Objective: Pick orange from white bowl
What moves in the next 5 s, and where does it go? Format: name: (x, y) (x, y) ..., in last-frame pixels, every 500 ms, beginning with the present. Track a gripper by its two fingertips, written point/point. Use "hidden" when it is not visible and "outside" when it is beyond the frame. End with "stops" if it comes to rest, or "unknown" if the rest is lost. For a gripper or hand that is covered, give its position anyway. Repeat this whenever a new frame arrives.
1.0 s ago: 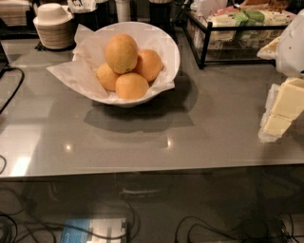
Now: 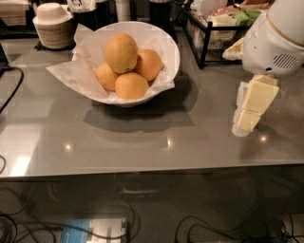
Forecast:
white gripper with cream fingers: (239, 132)/(224, 56) (201, 125)/(174, 47) (171, 112)/(147, 33) (148, 98)/(130, 23) (138, 84)/(122, 17) (129, 75)/(116, 13) (126, 75)/(113, 15) (123, 75)/(109, 17) (125, 78)/(114, 22) (124, 80)/(114, 28) (124, 81)/(114, 30)

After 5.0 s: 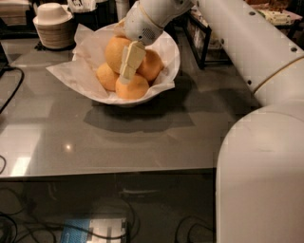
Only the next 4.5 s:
orange: (121, 54) (121, 54) (121, 54) (120, 52) (117, 48) (104, 37) (92, 30) (98, 32) (116, 39) (128, 56)
white gripper with cream fingers: (124, 81)/(114, 30) (118, 75)/(111, 34) (116, 74)/(110, 40) (115, 71)/(109, 38) (113, 67)/(105, 32) (100, 60)/(88, 21) (89, 56)/(74, 11) (91, 61)/(76, 10) (103, 73)/(95, 17) (111, 87)/(106, 31)

